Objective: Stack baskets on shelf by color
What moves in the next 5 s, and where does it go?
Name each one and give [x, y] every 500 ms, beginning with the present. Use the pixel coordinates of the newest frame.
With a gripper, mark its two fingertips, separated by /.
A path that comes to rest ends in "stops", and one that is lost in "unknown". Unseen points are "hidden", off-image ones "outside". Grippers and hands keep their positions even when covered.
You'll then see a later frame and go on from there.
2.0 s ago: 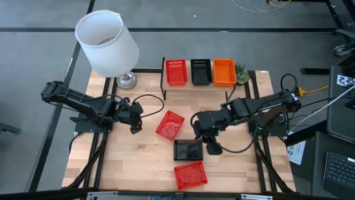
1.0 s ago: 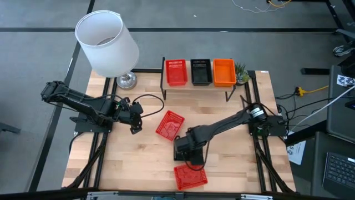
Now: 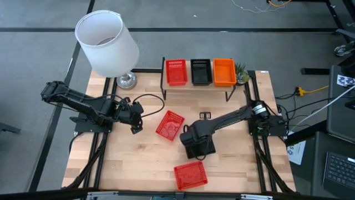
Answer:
black plastic basket: [200, 146] [206, 140] [211, 133] [209, 126] [207, 120] [208, 120] [209, 119] [209, 119] [204, 109] [198, 95] [196, 83]
robot's right gripper: [208, 131]/[208, 128] [202, 150]/[201, 147] [217, 130]/[217, 127] [217, 114]/[217, 112] [191, 131]/[193, 128] [193, 129]/[195, 127] [196, 126]/[198, 125] [197, 128]/[199, 127] [200, 134]/[200, 134] [197, 132]/[197, 132] [199, 84]/[199, 84]

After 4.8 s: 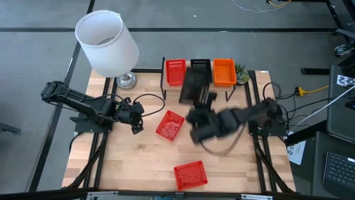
black plastic basket: [195, 87] [197, 76] [199, 68] [200, 70] stops
red plastic basket: [170, 125] [170, 125] [170, 125] [170, 125] [170, 125] [170, 125] [170, 125] [173, 122] [174, 120] stops
robot's left gripper: [142, 115]/[142, 115] [143, 114]/[143, 114] [143, 114]/[143, 114] [143, 114]/[143, 114] [143, 114]/[143, 114] [153, 122]/[153, 122] [162, 133]/[161, 137] [164, 136]/[163, 140] [170, 132]/[168, 136] [169, 128]/[167, 131] [169, 128]/[168, 129]
robot's right gripper: [195, 105]/[195, 105] [202, 80]/[202, 80] [204, 81]/[204, 81] [206, 81]/[206, 78] [211, 83]/[211, 79] [213, 116]/[213, 111] [219, 116]/[220, 111] [222, 123]/[222, 118] [225, 129]/[225, 124] [226, 132]/[226, 127] [222, 127]/[223, 121]

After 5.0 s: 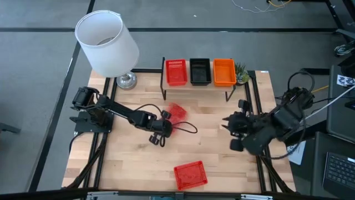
red plastic basket: [174, 118] [175, 114] [178, 105] [181, 84] [177, 70] [176, 66] [176, 69] stops
robot's left gripper: [169, 128]/[168, 129] [173, 129]/[173, 129] [175, 121]/[175, 121] [177, 90]/[177, 90] [177, 74]/[177, 74] [178, 78]/[178, 78] [178, 79]/[178, 79] [179, 76]/[179, 79] [181, 116]/[179, 119] [178, 158]/[175, 160] [178, 172]/[174, 175]
robot's right gripper: [222, 127]/[223, 121] [212, 144]/[213, 140] [205, 149]/[204, 145] [219, 142]/[216, 138] [216, 139]/[214, 136] [215, 139]/[213, 135] [215, 139]/[213, 135] [215, 139]/[213, 135] [215, 139]/[213, 136] [214, 137]/[212, 133] [213, 135]/[212, 132]

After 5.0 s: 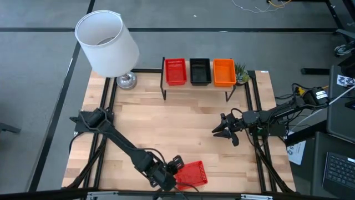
red plastic basket: [190, 175] [190, 175] [190, 175] [195, 167] [192, 128] [186, 69] [181, 60] [177, 64] [176, 66] stops
robot's left gripper: [178, 172]/[174, 175] [179, 180]/[176, 182] [180, 178]/[176, 181] [182, 171]/[181, 171] [185, 151]/[185, 151] [180, 80]/[180, 80] [175, 66]/[175, 66] [173, 74]/[173, 74] [172, 76]/[172, 76] [172, 76]/[172, 77] [172, 73]/[172, 76]
robot's right gripper: [213, 135]/[212, 132] [213, 135]/[212, 132] [213, 136]/[212, 133] [214, 138]/[213, 135] [217, 143]/[215, 140] stops

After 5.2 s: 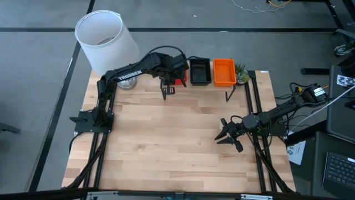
robot's left gripper: [172, 77]/[172, 80] [176, 72]/[176, 76] [181, 68]/[181, 71] [179, 72]/[179, 75] [181, 75]/[181, 78] [166, 85]/[166, 88] [177, 95]/[177, 98] [174, 85]/[174, 88] [173, 96]/[173, 99] [144, 113]/[144, 116] [146, 119]/[146, 121]
robot's right gripper: [217, 143]/[215, 140] [217, 143]/[215, 140] [217, 144]/[216, 141] [217, 144]/[216, 141] [217, 144]/[216, 142] [216, 142]/[214, 139] [216, 142]/[214, 138] [215, 141]/[214, 138] [215, 140]/[214, 137] [217, 142]/[215, 139] [213, 130]/[212, 126]

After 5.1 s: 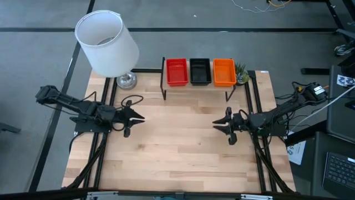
robot's right gripper: [213, 127]/[212, 123] [217, 126]/[216, 122] [219, 130]/[218, 126] [222, 129]/[222, 124] [226, 133]/[224, 128] stops

